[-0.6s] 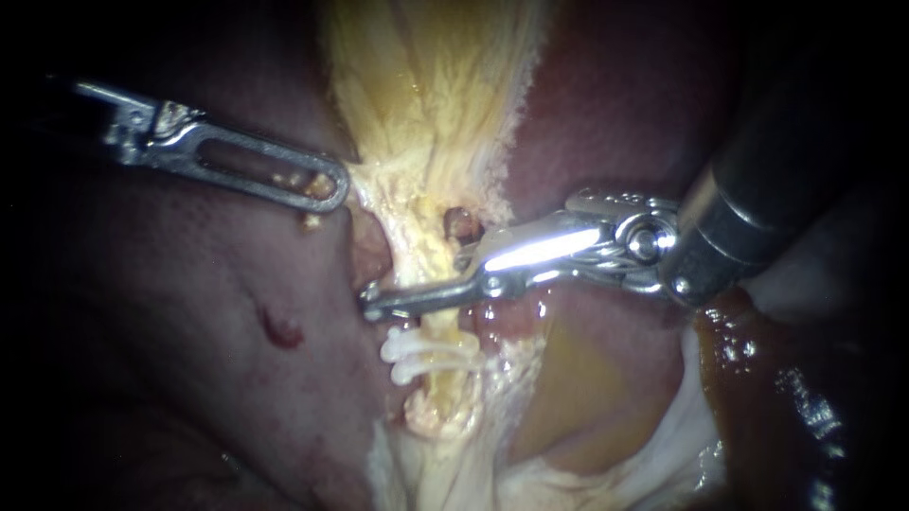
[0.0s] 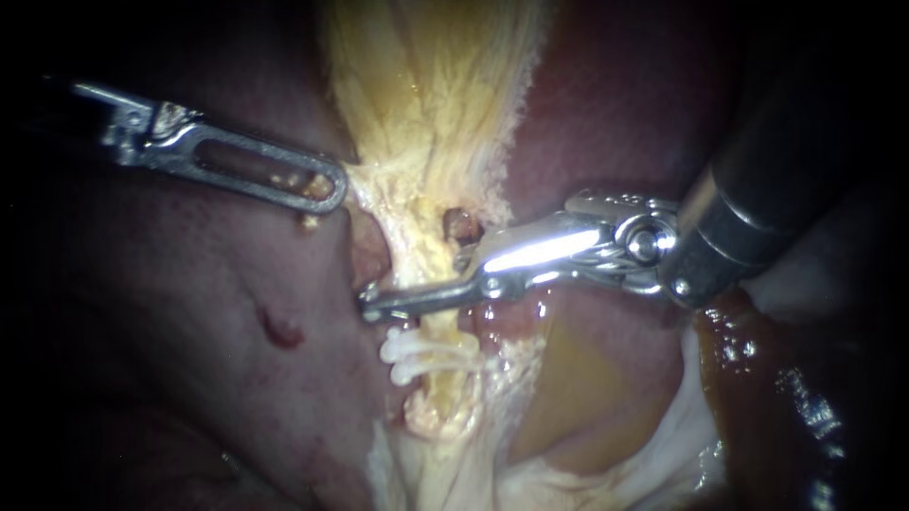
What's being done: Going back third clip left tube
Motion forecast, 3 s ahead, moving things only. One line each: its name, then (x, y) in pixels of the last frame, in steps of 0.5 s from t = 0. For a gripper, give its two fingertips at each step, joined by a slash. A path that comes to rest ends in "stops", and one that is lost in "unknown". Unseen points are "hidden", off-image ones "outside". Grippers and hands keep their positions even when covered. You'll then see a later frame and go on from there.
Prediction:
white surgical clip: (411, 298) (393, 291) (389, 287) (386, 285) (392, 288) (409, 290) (422, 290)
white surgical clip: (426, 345) (409, 351) (406, 348) (405, 346) (407, 348) (416, 351) (423, 352)
white surgical clip: (432, 368) (418, 369) (415, 368) (413, 368) (416, 369) (422, 374) (428, 376)
pale yellow tissue tube (cystic duct): (432, 301) (418, 302) (414, 301) (412, 301) (416, 303) (429, 305) (439, 305)
left gripper: (347, 186)/(342, 193) (344, 186)/(339, 193) (342, 186)/(338, 193) (341, 187)/(337, 194) (351, 190)/(346, 197) (388, 199)/(384, 206) (422, 207)/(418, 214)
right gripper: (366, 294)/(364, 311) (372, 280)/(369, 338) (412, 257)/(409, 327) (476, 244)/(476, 326) (546, 240)/(553, 331) (562, 233)/(571, 326) (562, 234)/(571, 326)

